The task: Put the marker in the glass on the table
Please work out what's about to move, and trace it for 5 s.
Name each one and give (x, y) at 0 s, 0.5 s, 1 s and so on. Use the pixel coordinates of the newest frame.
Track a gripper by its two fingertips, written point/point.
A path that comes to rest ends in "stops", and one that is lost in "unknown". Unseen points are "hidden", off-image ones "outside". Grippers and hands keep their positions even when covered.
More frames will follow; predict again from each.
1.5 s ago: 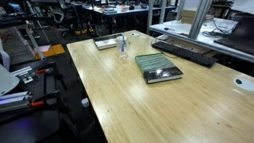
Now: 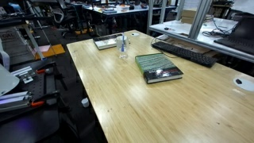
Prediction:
gripper: outside (112, 4)/(95, 2) (118, 11)/(100, 10) (119, 13)/(101, 13) (121, 14)/(105, 14) (124, 24)/(110, 24) (124, 29)/(115, 28) (126, 32)/(119, 32) (127, 35)/(122, 35) (128, 35)/(124, 35) (129, 33)/(127, 33)

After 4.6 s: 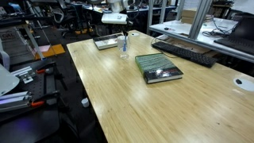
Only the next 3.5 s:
blue marker: (125, 42) (127, 38) (127, 30) (121, 25) (116, 35) (110, 48) (105, 59) (106, 61)
gripper: (128, 35)/(126, 35) (129, 32)/(128, 32) (130, 22)/(128, 22) (127, 12)/(126, 12) (117, 38)/(115, 37) (111, 51)/(110, 50) (112, 55)/(110, 53) (116, 53)/(110, 48)

